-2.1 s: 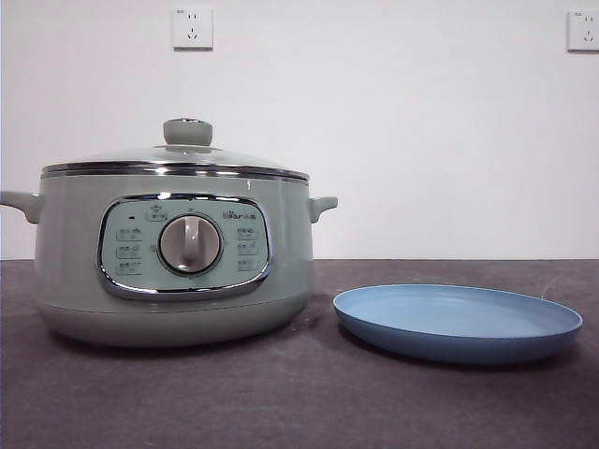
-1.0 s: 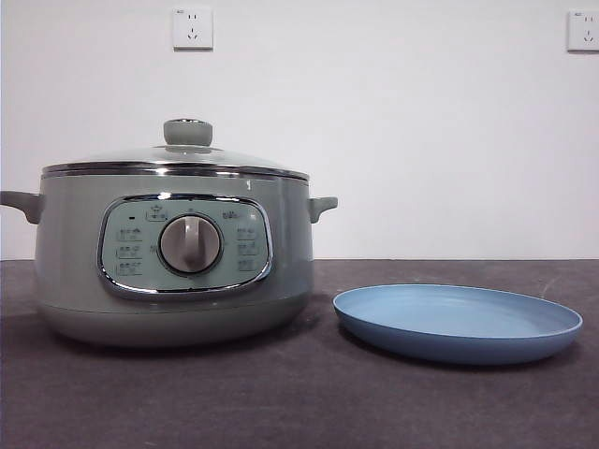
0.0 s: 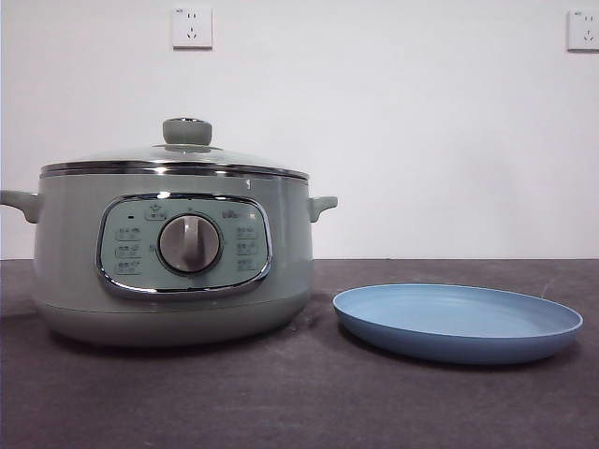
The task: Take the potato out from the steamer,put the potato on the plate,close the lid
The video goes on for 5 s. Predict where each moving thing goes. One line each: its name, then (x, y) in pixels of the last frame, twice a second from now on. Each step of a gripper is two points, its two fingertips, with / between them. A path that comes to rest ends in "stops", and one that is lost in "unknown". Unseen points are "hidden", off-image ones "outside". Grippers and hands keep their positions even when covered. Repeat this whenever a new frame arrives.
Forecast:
glass steamer lid: (177, 159) (177, 159) (177, 159) (177, 159) (179, 151) (189, 101) hidden hidden hidden hidden hidden
left gripper: outside outside (160, 107)/(224, 81) (167, 145)/(222, 128) (170, 136)/(208, 128) (183, 77)/(220, 70) outside outside outside outside outside
right gripper: outside outside outside outside outside outside outside outside (182, 38)/(260, 83) (146, 142)/(226, 164) (147, 193)/(217, 196)

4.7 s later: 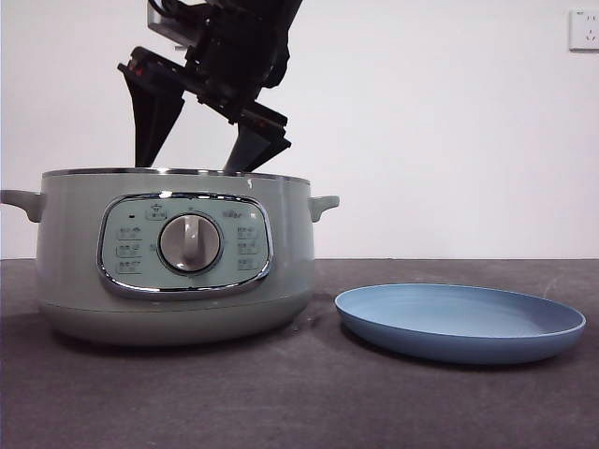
brown potato: hidden hidden hidden (298, 0) hidden hidden (468, 149) (463, 256) (480, 303) (482, 303) (485, 305)
right gripper: (140, 176)/(221, 182) (153, 208)/(214, 209) (167, 206)/(216, 201) outside outside outside (427, 146)/(482, 128) (421, 250)/(475, 236) (431, 296)/(491, 283) (415, 273)/(494, 270) (412, 138)/(497, 152)

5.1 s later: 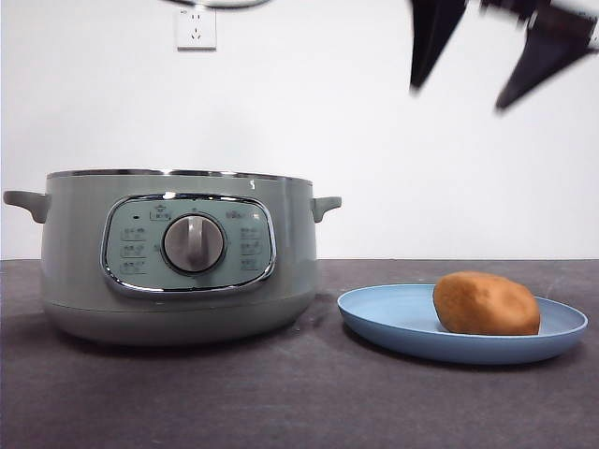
glass steamer lid: (183, 0) (217, 0) (229, 18) (214, 72) (211, 132) (223, 159) (224, 162) (217, 160) stops
brown potato: (486, 305) (489, 305) (510, 306) (523, 305) (523, 305) (522, 305) (521, 305) (514, 305) stops
left gripper: outside outside outside (195, 55)/(233, 52) (200, 107)/(238, 104) (212, 144)/(247, 140) (203, 139)/(250, 120) outside outside outside outside

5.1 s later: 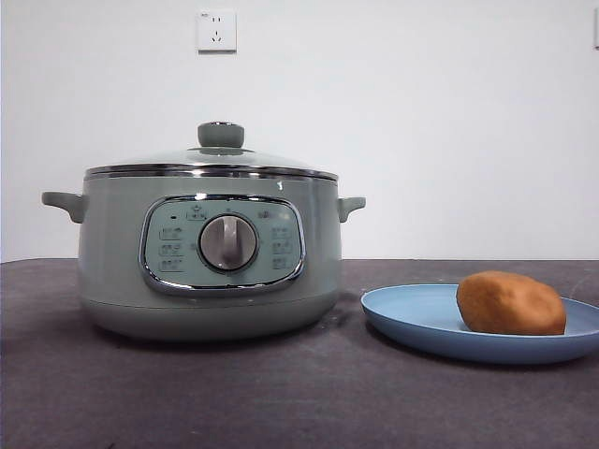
glass steamer lid: (212, 160) (213, 160) (223, 163) (229, 163) (227, 163) (224, 163) (224, 163) (223, 163) (222, 162) (219, 161) (184, 160)
brown potato: (511, 305) (511, 305) (521, 306) (526, 306) (524, 306) (522, 305) (521, 305) (521, 305) (520, 305) (517, 305) (484, 305)

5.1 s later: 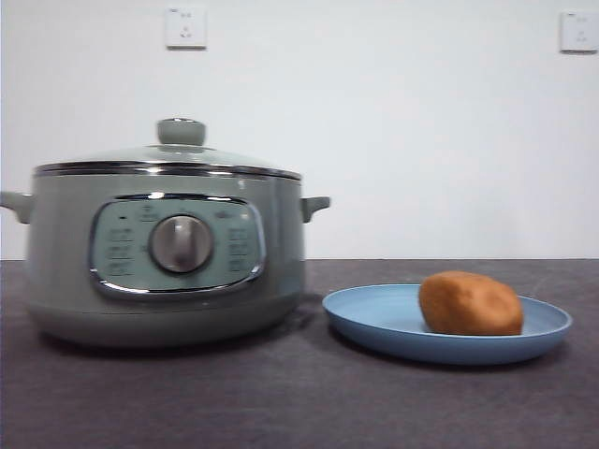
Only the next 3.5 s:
glass steamer lid: (169, 159) (141, 157) (153, 158) (171, 159) (181, 160) stops
brown potato: (471, 305) (450, 305) (458, 305) (473, 305) (482, 305) stops

